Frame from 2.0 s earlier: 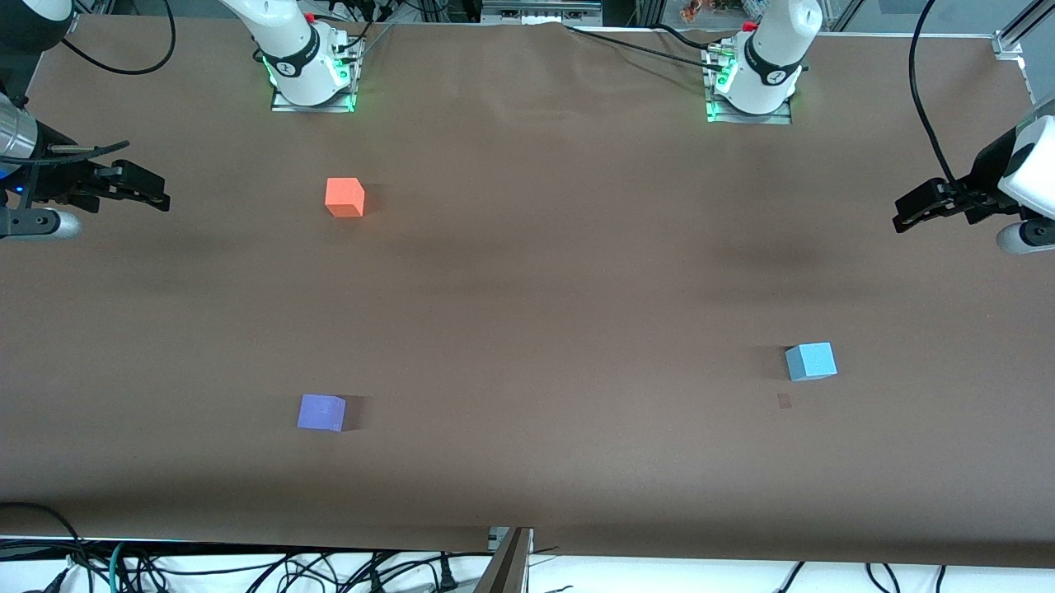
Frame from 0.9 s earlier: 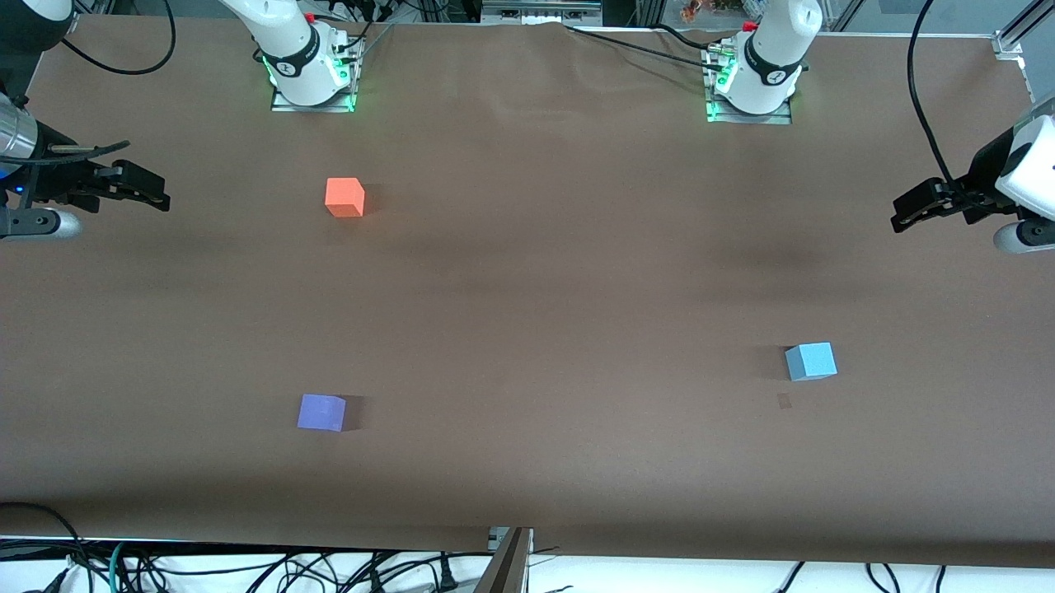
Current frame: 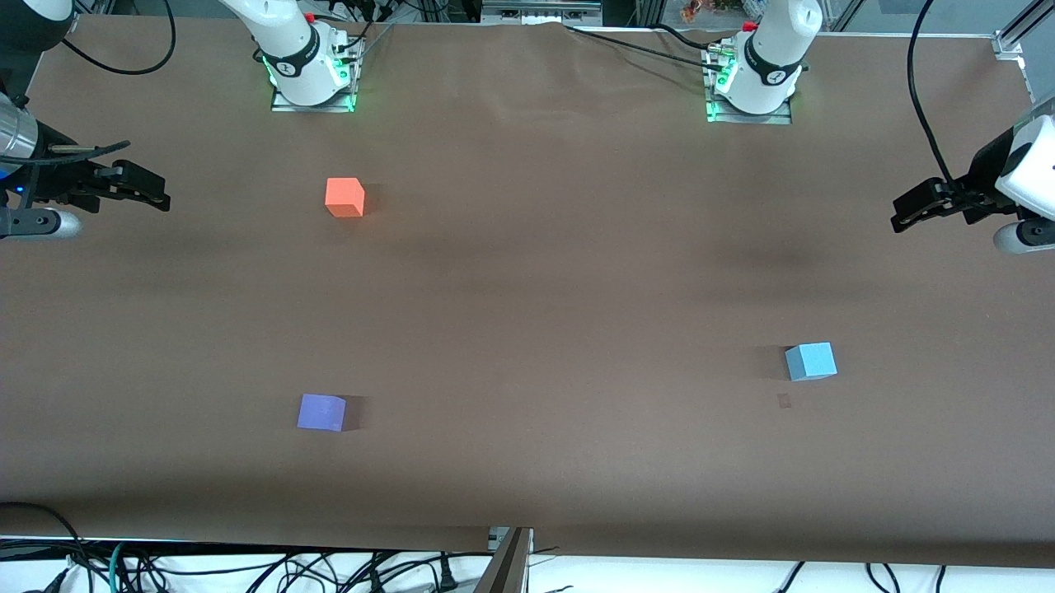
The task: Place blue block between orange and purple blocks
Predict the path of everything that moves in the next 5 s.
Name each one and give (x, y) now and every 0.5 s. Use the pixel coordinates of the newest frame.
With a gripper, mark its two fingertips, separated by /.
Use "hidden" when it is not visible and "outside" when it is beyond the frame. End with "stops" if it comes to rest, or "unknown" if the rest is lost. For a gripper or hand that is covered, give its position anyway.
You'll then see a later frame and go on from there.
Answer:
robot's left gripper: (897, 225)/(963, 217) (896, 225)/(963, 217) (896, 230)/(963, 222) (872, 263)/(935, 254) (846, 312)/(898, 303) (808, 337)/(852, 329) (798, 361)/(841, 355) (797, 368)/(825, 365) (722, 353)/(751, 354) (553, 318)/(581, 315) (523, 326)/(549, 319)

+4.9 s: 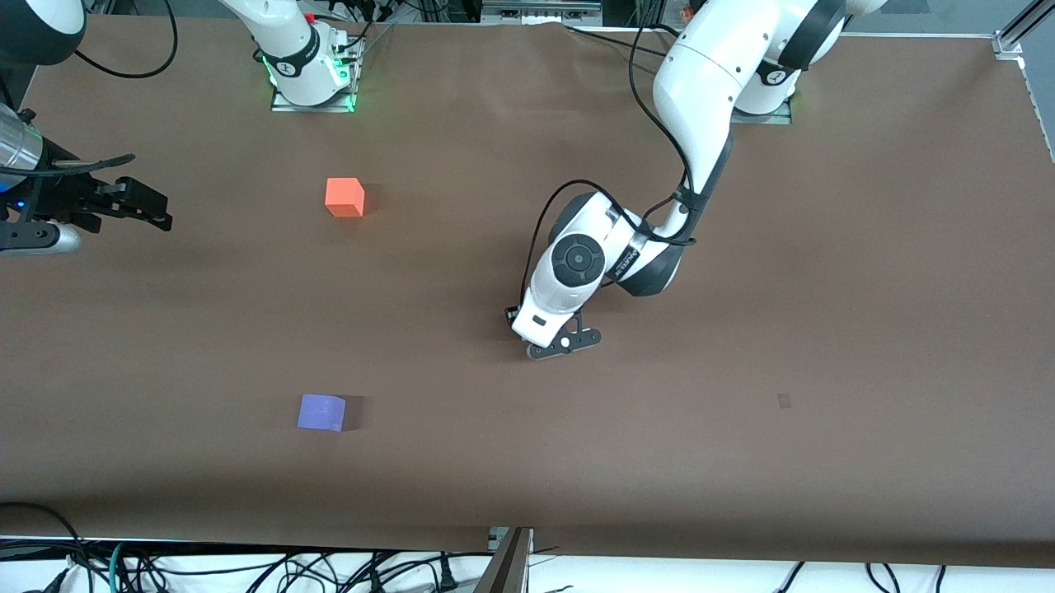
robot's left gripper: (521, 322)/(547, 315) (524, 334)/(549, 327) (531, 345)/(569, 337) (607, 379)/(653, 362) (781, 335)/(832, 314) (881, 226)/(937, 204) (923, 241)/(983, 223) (946, 239)/(1008, 223) (920, 239)/(984, 227) stops
robot's right gripper: (102, 226)/(166, 225) (103, 227)/(167, 225) (112, 238)/(175, 236) (135, 253)/(196, 250) (185, 281)/(241, 282) (296, 313)/(347, 317) (408, 325)/(458, 328) (474, 343)/(521, 341) (506, 344)/(551, 339) (521, 337)/(565, 330) (524, 340)/(567, 331)

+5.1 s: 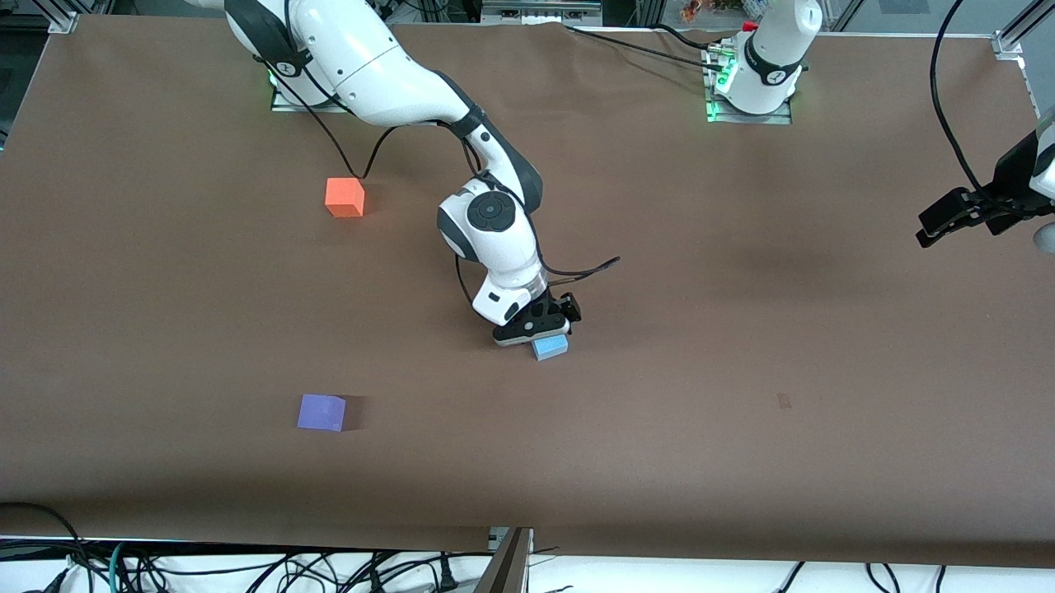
light blue block: (547, 338) hidden hidden hidden hidden hidden (320, 306) (326, 307) stops
robot's right gripper: (524, 340)/(567, 332) (534, 343)/(561, 337) (511, 352)/(538, 348) (418, 369)/(448, 368) (335, 355)/(365, 356) (298, 320)/(325, 323) (304, 305)/(328, 310) (311, 307)/(335, 308) (315, 308)/(339, 309) (300, 307)/(343, 310) (242, 286)/(293, 289)

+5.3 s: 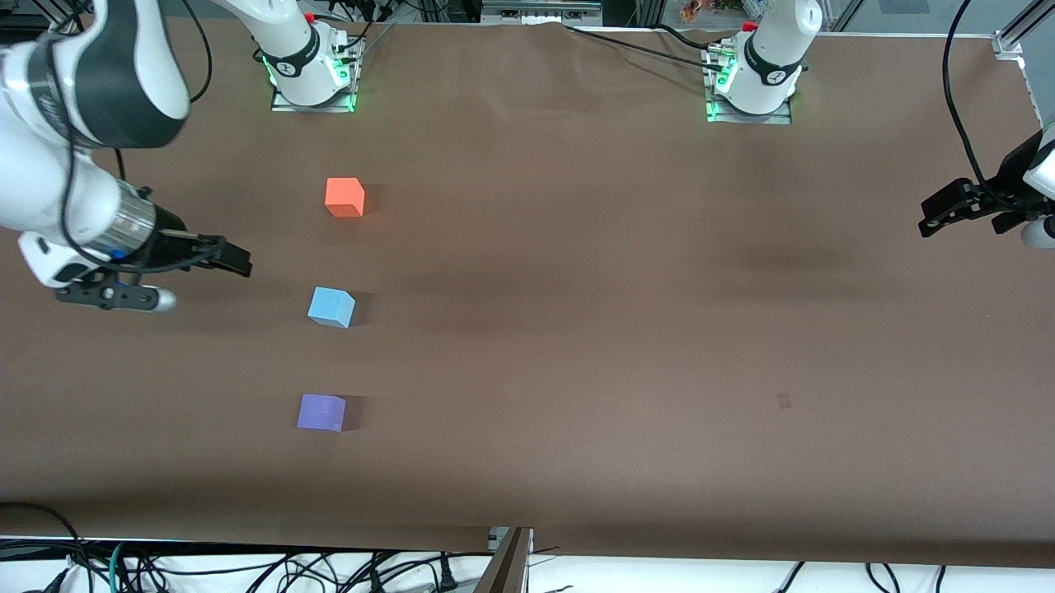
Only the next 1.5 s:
robot's right gripper: (193, 266)/(247, 272) (124, 233)/(189, 238) (87, 197)/(156, 198) (103, 191)/(171, 189)

